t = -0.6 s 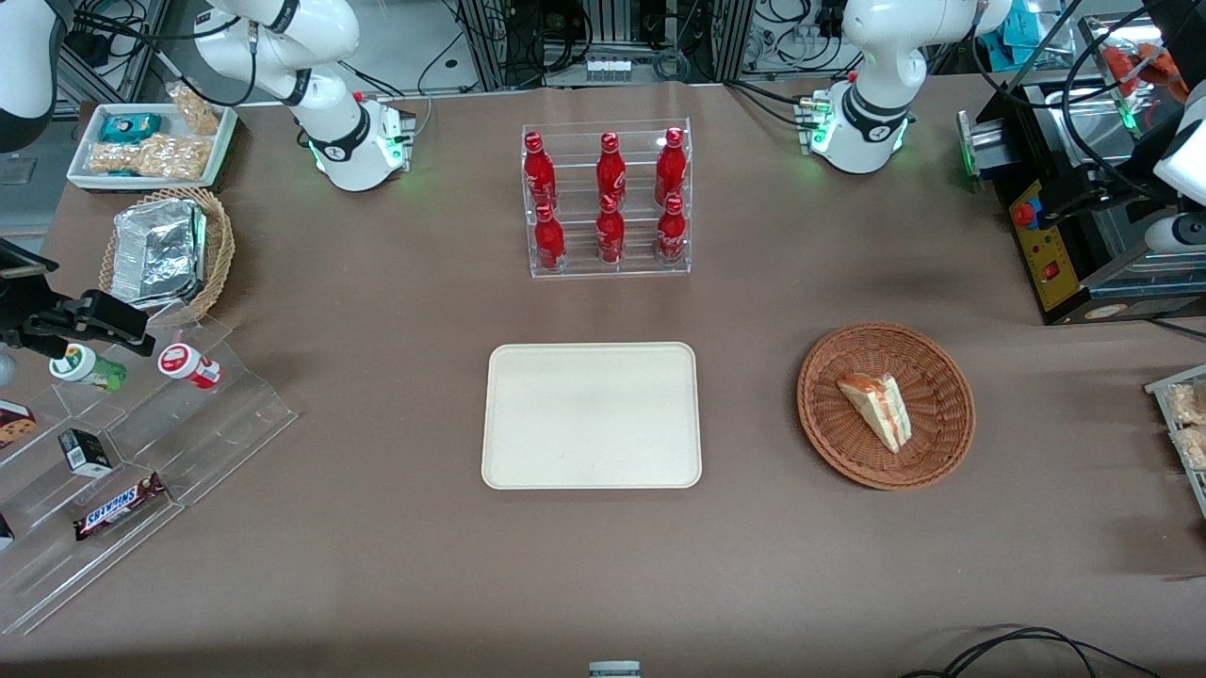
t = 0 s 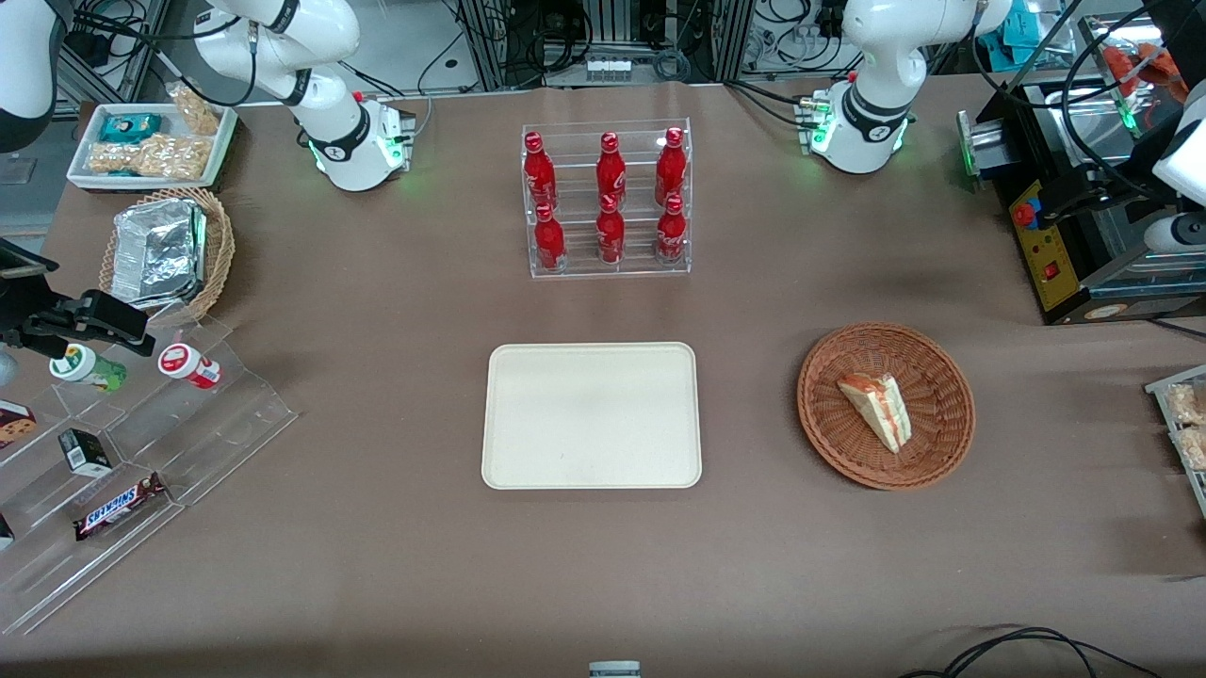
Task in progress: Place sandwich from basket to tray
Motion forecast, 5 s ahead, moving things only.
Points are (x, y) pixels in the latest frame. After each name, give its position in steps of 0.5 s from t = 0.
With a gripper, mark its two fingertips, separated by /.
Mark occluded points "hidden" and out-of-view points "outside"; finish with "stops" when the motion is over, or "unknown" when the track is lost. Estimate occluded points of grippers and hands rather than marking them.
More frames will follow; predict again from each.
triangular sandwich: (878, 409) (878, 409) (878, 409) (878, 409) (878, 409) (878, 409) (879, 408) (884, 408) (880, 406) (784, 399) (632, 399)
gripper: (1042, 222)/(1125, 215) (1034, 234)/(1114, 227) (999, 270)/(1071, 262) (937, 359)/(993, 335) (890, 390)/(935, 360) (875, 397)/(919, 368) (857, 407)/(895, 373) (867, 397)/(884, 381) (884, 388)/(892, 382) (769, 361)/(778, 358) (629, 371)/(637, 370)

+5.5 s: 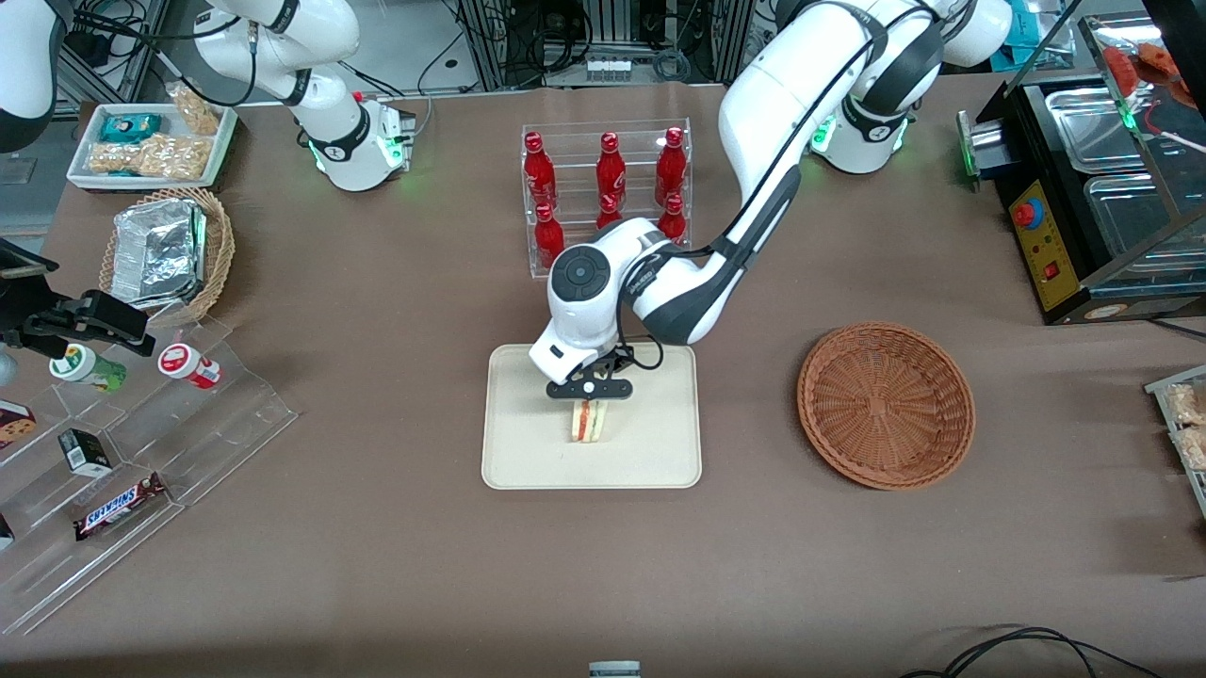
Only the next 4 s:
gripper: (588, 376)/(601, 376) (580, 380)/(603, 378) (575, 383)/(626, 368) (732, 342)/(796, 323) (977, 285)/(1043, 274) (1000, 251)/(1071, 241) (980, 251)/(1058, 249) (986, 234)/(1068, 231) (990, 232)/(1073, 229)

